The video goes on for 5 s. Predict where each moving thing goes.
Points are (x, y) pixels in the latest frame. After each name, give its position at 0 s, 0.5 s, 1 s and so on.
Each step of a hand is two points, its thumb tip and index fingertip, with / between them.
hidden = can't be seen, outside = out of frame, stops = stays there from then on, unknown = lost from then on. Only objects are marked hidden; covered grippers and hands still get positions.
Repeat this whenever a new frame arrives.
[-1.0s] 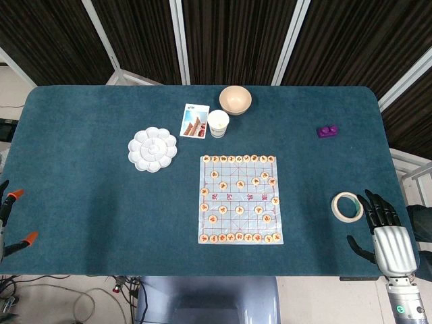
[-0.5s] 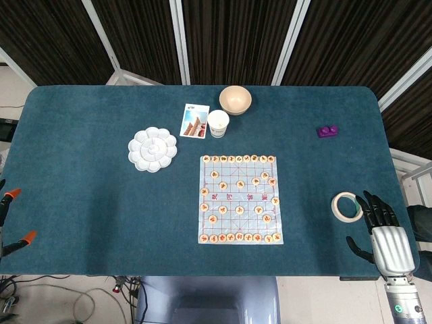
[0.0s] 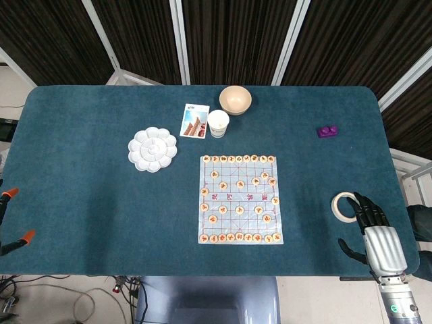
right robot hand: (340, 240)/(348, 198) (331, 225)/(329, 185) (295, 223)/(290, 192) (271, 219)/(267, 197) (261, 217)/(259, 200) (257, 216)/(256, 202) (258, 216)/(256, 202) stops

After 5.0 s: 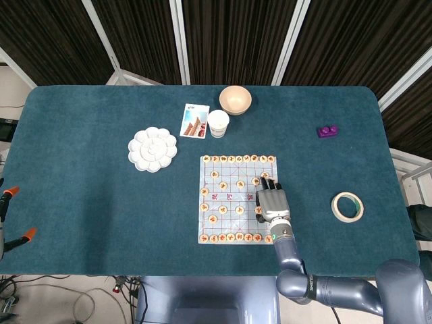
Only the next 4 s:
right robot hand: (257, 215)/(258, 205) (257, 215)/(257, 205) (256, 211)/(257, 201) (255, 208)/(256, 199) (254, 208)/(255, 198) (256, 207)/(256, 197) (255, 207)/(255, 197) (253, 208)/(253, 196) (255, 203)/(254, 181)

